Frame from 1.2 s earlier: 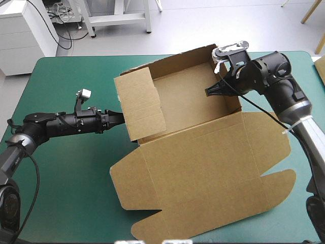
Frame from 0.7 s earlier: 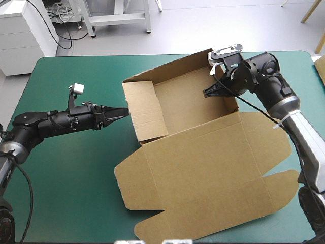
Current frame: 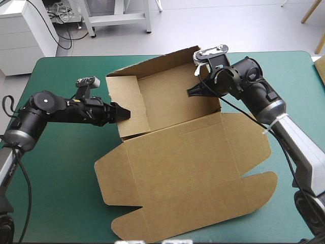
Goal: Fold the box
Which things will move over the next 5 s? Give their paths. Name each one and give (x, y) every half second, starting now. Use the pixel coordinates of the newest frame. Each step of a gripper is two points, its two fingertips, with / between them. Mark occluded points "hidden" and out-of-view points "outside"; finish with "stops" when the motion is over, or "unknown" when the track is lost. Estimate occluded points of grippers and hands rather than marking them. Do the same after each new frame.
brown cardboard box: (179, 149) (166, 155) (166, 161) (166, 165) (167, 162) (169, 159) (169, 159) (169, 159) (169, 159) (169, 159) (173, 157)
left gripper: (130, 112)/(129, 115) (117, 113)/(109, 114) (121, 117)/(114, 118) (124, 119)/(117, 120) (125, 121)/(114, 122) (127, 115)/(104, 116) (120, 97)/(100, 93) (98, 115)/(77, 109) (69, 157)/(40, 155) (56, 197)/(22, 200) (58, 207)/(23, 211)
right gripper: (206, 91)/(211, 90) (198, 101)/(203, 100) (198, 105)/(203, 104) (195, 110)/(200, 109) (191, 108)/(201, 106) (188, 98)/(208, 94) (192, 91)/(213, 87) (191, 93)/(212, 88) (188, 99)/(208, 94) (185, 104)/(200, 100) (191, 102)/(198, 100)

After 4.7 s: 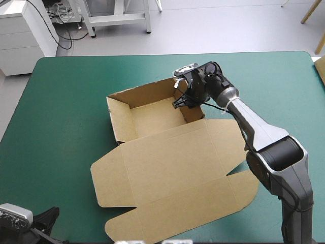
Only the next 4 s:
brown cardboard box: (169, 159) (176, 156) (223, 147) (270, 138) (290, 135) stops
right gripper: (186, 105)/(195, 102) (194, 101)/(200, 99) (247, 97)/(251, 97) (301, 94)/(303, 95) outside (308, 108)/(324, 111) (298, 156)/(324, 157) (288, 187)/(322, 187) (286, 192)/(320, 191)

